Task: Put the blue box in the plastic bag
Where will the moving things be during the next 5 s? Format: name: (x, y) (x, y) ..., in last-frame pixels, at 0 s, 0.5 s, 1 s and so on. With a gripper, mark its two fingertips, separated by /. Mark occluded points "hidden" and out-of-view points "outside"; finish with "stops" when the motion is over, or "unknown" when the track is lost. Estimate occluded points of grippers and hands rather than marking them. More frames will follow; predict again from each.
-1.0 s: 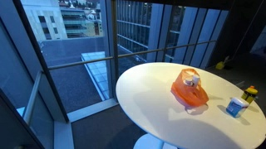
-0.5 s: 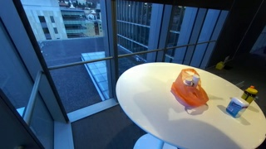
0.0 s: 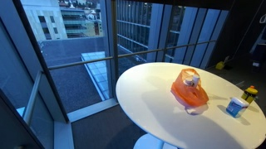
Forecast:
blue box with white lid: (237, 107) (237, 107) (237, 107) (237, 107) (237, 107) (237, 106) (231, 97) (223, 85) (216, 75) (211, 77) (207, 78)
gripper: outside/(257, 72) outside/(249, 82) outside/(247, 94) (258, 99)/(239, 99) (249, 101)/(232, 102) (240, 101)/(231, 102) (235, 92)/(227, 92) (228, 78)/(220, 78) (219, 69)/(211, 70) (210, 71)/(203, 72) (206, 74)/(198, 74)

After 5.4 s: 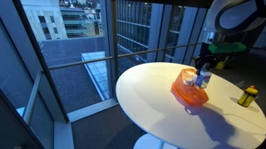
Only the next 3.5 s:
blue box with white lid: (203, 79) (197, 82) (191, 85) (186, 88) (183, 91) (183, 92) (185, 92) (187, 93)
gripper: (206, 74)/(198, 75) (200, 75)/(193, 76) (194, 80)/(187, 80) (187, 80)/(181, 80) (183, 83)/(177, 83) (185, 84)/(176, 84) (190, 78)/(178, 79) (199, 74)/(186, 75)

